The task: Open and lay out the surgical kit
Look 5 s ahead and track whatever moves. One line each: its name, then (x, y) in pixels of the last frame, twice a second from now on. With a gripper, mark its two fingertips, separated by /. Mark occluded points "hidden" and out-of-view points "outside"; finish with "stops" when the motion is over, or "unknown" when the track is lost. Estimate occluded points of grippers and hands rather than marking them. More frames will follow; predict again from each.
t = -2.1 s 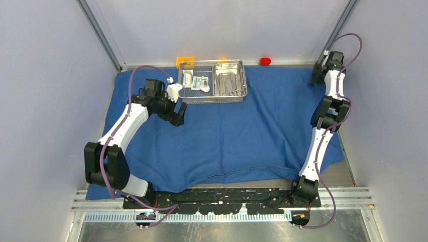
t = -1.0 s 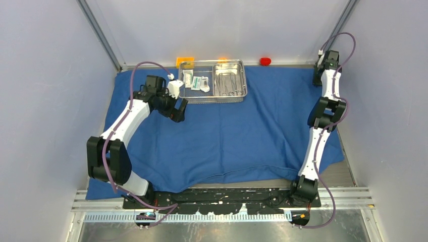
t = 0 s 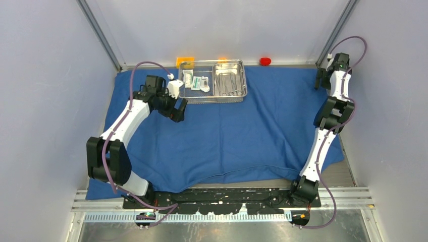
robot's left gripper: (169, 110)/(184, 119) (168, 109)/(183, 118) (167, 108)/(182, 117) (165, 107)/(181, 116) (161, 107)/(177, 116) (158, 106)/(174, 116) (157, 107)/(173, 118) (144, 118)/(160, 128) (168, 133)/(176, 149) (203, 158)/(201, 176) (213, 176)/(210, 189)
robot's right gripper: (317, 89)/(331, 91) (316, 90)/(326, 92) (322, 92)/(324, 92) (323, 92)/(323, 92) (326, 92)/(326, 92) (328, 91)/(328, 91) (326, 93)/(338, 91) (318, 84)/(335, 82) (295, 137)/(309, 130) (303, 159)/(316, 153) (316, 164)/(316, 164)

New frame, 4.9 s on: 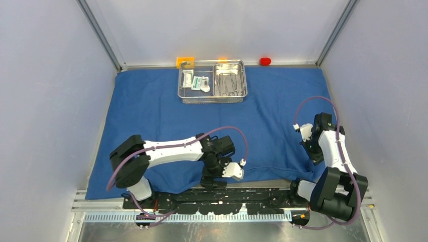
robot's left gripper: (214, 174)/(210, 189) (212, 188)/(211, 189) (211, 188)/(210, 189) (211, 187)/(211, 188) (212, 186)/(211, 187) (209, 180)/(209, 181) (208, 177)/(208, 178) (209, 182)/(208, 184) (212, 189)/(212, 190) (208, 167)/(205, 182) (153, 135)/(165, 146)
robot's right gripper: (315, 164)/(315, 164) (323, 162)/(324, 162) (301, 153)/(315, 151) (297, 148)/(310, 146) (307, 157)/(317, 155) (324, 157)/(324, 157) (337, 172)/(337, 172) (329, 171)/(335, 169) (312, 154)/(318, 153) (310, 150)/(320, 147) (315, 162)/(324, 159)

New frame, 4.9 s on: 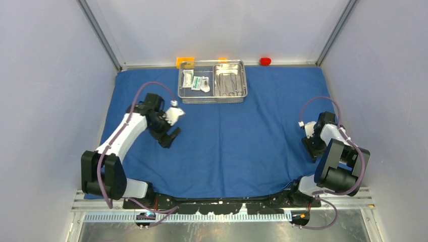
robot's left gripper: (160, 135)/(170, 147) (122, 147)/(136, 154) (118, 161)/(131, 169) (111, 150)/(124, 158) (124, 118)/(140, 124) (126, 112)/(142, 113) (121, 114)/(138, 117) (117, 113)/(134, 116) (115, 112)/(134, 116) (122, 146)/(139, 152) (113, 150)/(130, 157)
robot's right gripper: (314, 162)/(323, 159) (331, 166)/(338, 164) (334, 167)/(341, 164) (327, 165)/(336, 163) (306, 118)/(318, 116) (301, 104)/(311, 103) (308, 103)/(318, 101) (318, 109)/(328, 107) (310, 129)/(320, 127) (310, 147)/(320, 145) (322, 151)/(333, 149)

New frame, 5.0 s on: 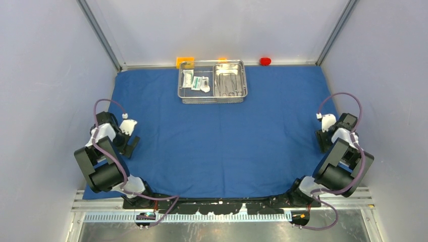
robot's left gripper: (113, 151)/(129, 157) (102, 135)/(120, 140) (122, 119)/(140, 123) (139, 105)/(156, 107) (143, 107)/(159, 108) stops
robot's right gripper: (324, 152)/(335, 150) (324, 145)/(337, 143) (298, 133)/(312, 130) (294, 122)/(309, 118) (320, 152)/(336, 150) (328, 168)/(343, 165) (332, 179)/(347, 175) (329, 160)/(344, 159) (327, 165)/(340, 164) (334, 175)/(348, 172) (334, 189)/(348, 185)

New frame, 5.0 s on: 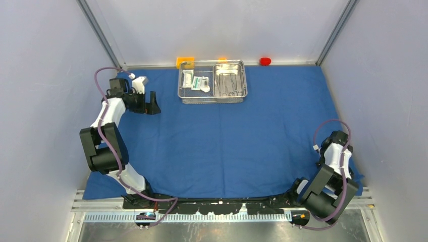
large wire mesh basket: (213, 82) (213, 82) (213, 82) (213, 82) (213, 82) (213, 82) (217, 84) (225, 87) (242, 92) (254, 97) (257, 98)
small steel tray with instruments: (228, 80) (228, 80) (228, 80) (228, 80) (228, 80) (228, 80) (233, 82) (241, 86) (258, 91) (270, 96) (273, 96)
long white sealed packet: (187, 79) (187, 79) (187, 79) (187, 79) (187, 79) hidden hidden (201, 85) (215, 87) (225, 92) (228, 93)
robot's left gripper: (146, 109)/(161, 111) (144, 108)/(159, 110) (127, 110)/(144, 109) (126, 110)/(143, 108) (159, 89)/(173, 92) (197, 83)/(207, 91) (214, 103)/(217, 109) (224, 107)/(224, 108) (244, 112)/(244, 113) (256, 119)/(256, 120) (259, 120)/(259, 121)
robot's right gripper: (334, 190)/(349, 186) (335, 188)/(351, 183) (318, 146)/(334, 143) (288, 119)/(303, 115) (262, 101)/(276, 96) (260, 103)/(273, 98) (262, 105)/(275, 100) (280, 106)/(293, 103) (297, 106)/(311, 108) stops

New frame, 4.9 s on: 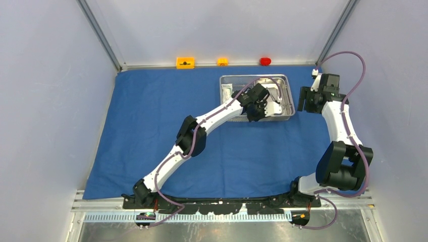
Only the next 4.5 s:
clear pouch with white gauze: hidden hidden hidden (252, 101) (252, 101) (252, 101) (253, 101) (268, 112) (283, 123) (296, 134)
robot's left gripper: (258, 120)/(258, 121) (261, 118)/(261, 122) (262, 105)/(264, 123) (234, 87)/(243, 105) (206, 89)/(219, 102) (206, 90)/(219, 103) (205, 93)/(218, 106) (204, 92)/(217, 105) stops
robot's right gripper: (299, 109)/(312, 111) (298, 109)/(312, 111) (297, 105)/(311, 107) (274, 93)/(287, 92) (247, 94)/(257, 92) (250, 100)/(259, 98) (251, 101)/(255, 100) (253, 99)/(253, 99) (272, 95)/(272, 95) (297, 134)/(297, 134)

